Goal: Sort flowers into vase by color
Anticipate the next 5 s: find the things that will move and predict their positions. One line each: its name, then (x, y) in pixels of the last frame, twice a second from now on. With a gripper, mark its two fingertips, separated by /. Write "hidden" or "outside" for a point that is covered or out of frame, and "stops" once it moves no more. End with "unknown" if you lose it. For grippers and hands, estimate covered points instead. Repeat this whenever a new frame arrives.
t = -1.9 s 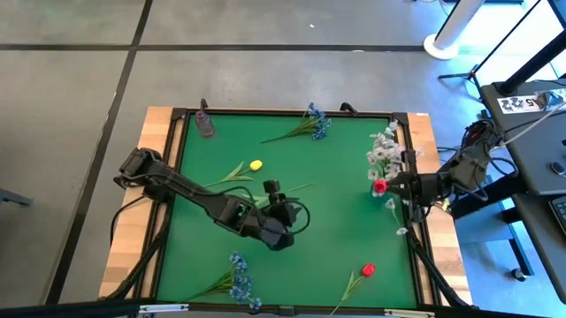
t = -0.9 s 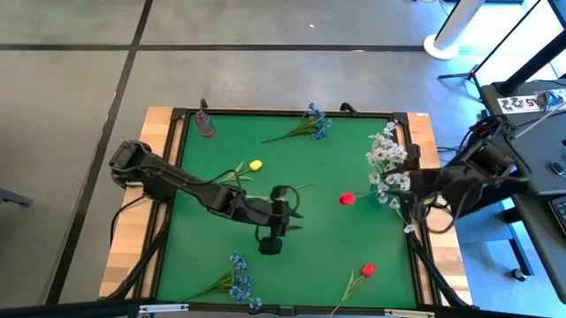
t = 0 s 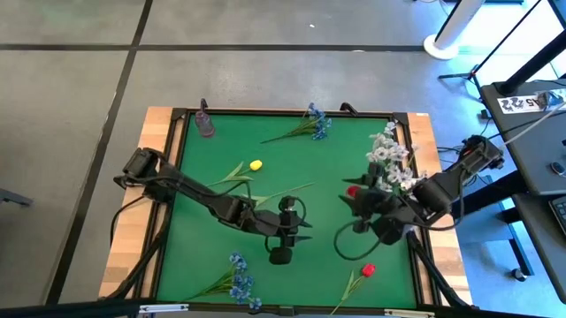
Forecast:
red tulip: (365, 193) (368, 182) (365, 179) (368, 179) (371, 179) (374, 177) stops
red tulip: (354, 286) (354, 286) (354, 286) (354, 286) (354, 286) (354, 286) (354, 286) (354, 286) (353, 286) (349, 279) (339, 266)
robot's left gripper: (312, 229)/(311, 238) (312, 227)/(312, 237) (313, 224)/(312, 234) (314, 224)/(313, 234) (314, 223)/(313, 233) (315, 226)/(315, 236) (327, 253)/(327, 263) (345, 274)/(346, 284) (347, 288)/(347, 298) (347, 272)/(349, 281) (351, 248)/(352, 255)
robot's right gripper: (340, 196)/(343, 181) (359, 180)/(365, 166) (360, 181)/(364, 168) (354, 172)/(355, 169) (373, 167)/(373, 167) (373, 176)/(376, 164) (369, 170)/(371, 157) (379, 218)/(377, 205) (379, 237)/(377, 225) (383, 250)/(379, 239) (386, 273)/(382, 262)

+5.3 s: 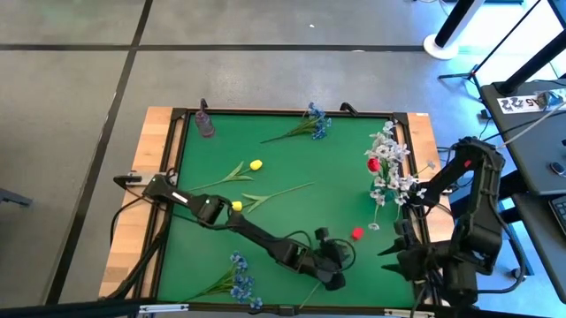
red tulip: (335, 261) (332, 257) (329, 253) (331, 250) (335, 245) (348, 269) (354, 266) (359, 262) (361, 258) (375, 235) (424, 159)
robot's left gripper: (348, 249)/(350, 256) (338, 246)/(341, 253) (337, 236)/(341, 245) (336, 237)/(340, 244) (340, 237)/(340, 238) (349, 269)/(349, 269) (348, 262)/(348, 262) (353, 260)/(353, 260) (355, 256)/(355, 256) (348, 243)/(350, 250) (337, 240)/(340, 250)
robot's right gripper: (383, 268)/(380, 257) (382, 261)/(379, 251) (380, 256)/(377, 245) (380, 256)/(378, 245) (382, 268)/(379, 258) (363, 279)/(360, 269) (368, 273)/(366, 261) (367, 264)/(365, 251) (368, 263)/(366, 254) (374, 243)/(374, 243) (429, 171)/(428, 169)

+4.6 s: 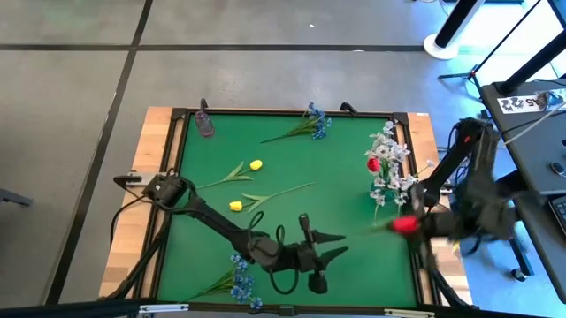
red tulip: (380, 228) (435, 141) (426, 138) (417, 136) (409, 136) (397, 151) (414, 146) (414, 154) (419, 154) (421, 158) (407, 170)
robot's left gripper: (345, 239)/(347, 248) (337, 240)/(340, 250) (335, 232)/(338, 241) (342, 217)/(345, 227) (351, 206)/(354, 216) (357, 199)/(358, 209) (354, 203)/(355, 212) (355, 200)/(356, 209) (354, 199)/(355, 209) (350, 200)/(350, 209) (308, 200)/(309, 207)
robot's right gripper: (381, 228)/(381, 227) (436, 141)/(436, 140) (443, 65)/(443, 65) (418, 110)/(418, 110) (411, 126)/(411, 126) (396, 136)/(396, 136) (410, 131)/(410, 131) (421, 138)/(421, 138) (419, 144)/(419, 143) (418, 155)/(418, 155) (397, 175)/(396, 172)

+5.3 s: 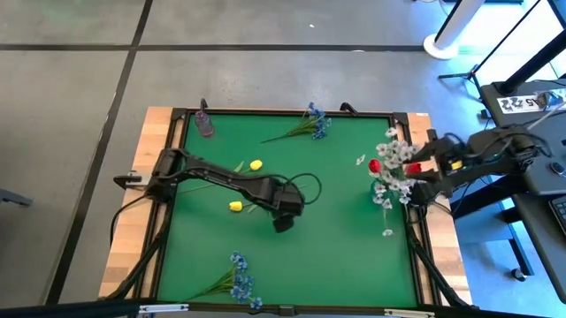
yellow tulip: (265, 199) (265, 196) (265, 176) (259, 132) (214, 91) (182, 83) (181, 104) (208, 110) (224, 118) (237, 121) (250, 123)
robot's left gripper: (279, 199)/(282, 206) (249, 200)/(252, 206) (250, 184)/(250, 184) (242, 129)/(242, 129) (188, 84)/(188, 84) (165, 81)/(165, 81) (161, 99)/(161, 99) (195, 101)/(195, 101) (210, 110)/(210, 110) (240, 117)/(240, 117) (244, 116)/(244, 116)
robot's right gripper: (404, 177)/(401, 164) (413, 172)/(409, 156) (404, 175)/(400, 159) (392, 181)/(389, 165) (388, 171)/(389, 155) (384, 157)/(388, 142) (376, 152)/(381, 136) (323, 143)/(329, 124) (275, 138)/(277, 122) (265, 155)/(266, 144) (269, 148)/(269, 142)

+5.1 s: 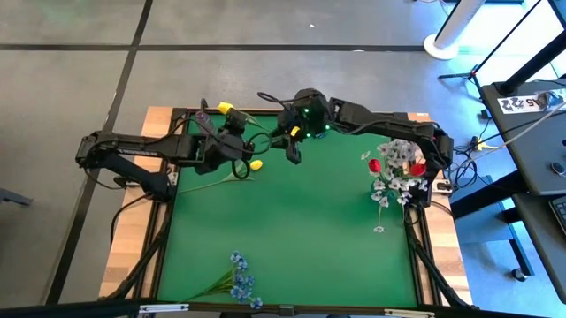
yellow tulip: (253, 123) (256, 119) (262, 126) (269, 124) (270, 119) (264, 123) (259, 128) (220, 110) (189, 94) (189, 89) (186, 89)
robot's left gripper: (245, 117)/(245, 117) (247, 117)/(247, 117) (253, 123)/(253, 123) (249, 124)/(249, 127) (223, 125)/(227, 134) (242, 128)/(244, 139) (244, 125)/(245, 130) (227, 93)/(227, 93) (183, 85)/(183, 85) (186, 79)/(186, 79) (183, 78)/(183, 78)
robot's right gripper: (268, 146)/(268, 138) (261, 137)/(263, 122) (259, 130)/(261, 119) (261, 124)/(261, 123) (264, 111)/(264, 110) (251, 131)/(251, 131) (251, 129)/(251, 127) (272, 125)/(274, 105) (284, 127)/(287, 106) stops

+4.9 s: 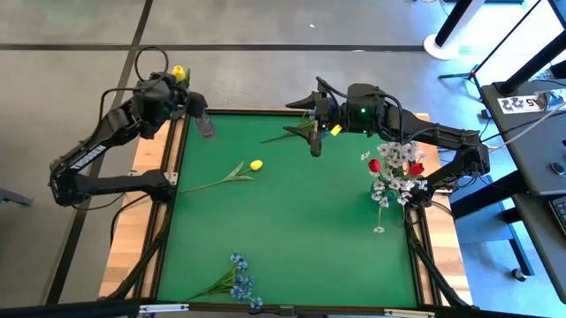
yellow tulip: (187, 88) (185, 90) (186, 88) (187, 90) (201, 110) stops
robot's left gripper: (184, 81)/(184, 81) (181, 84)/(181, 84) (182, 81)/(182, 81) (182, 83)/(183, 84) (193, 105)/(197, 106) (181, 148)/(187, 153) (198, 166)/(199, 171) (220, 177)/(221, 183) (231, 178)/(233, 184) (236, 171)/(241, 179) (247, 175)/(247, 175)
robot's right gripper: (284, 126)/(287, 106) (284, 127)/(287, 107) (284, 128)/(287, 107) (284, 128)/(287, 108) (289, 134)/(292, 115) (307, 111)/(311, 92) (313, 71)/(321, 51) (304, 106)/(305, 87) (301, 112)/(305, 93) (311, 128)/(313, 109) (312, 131)/(314, 111)

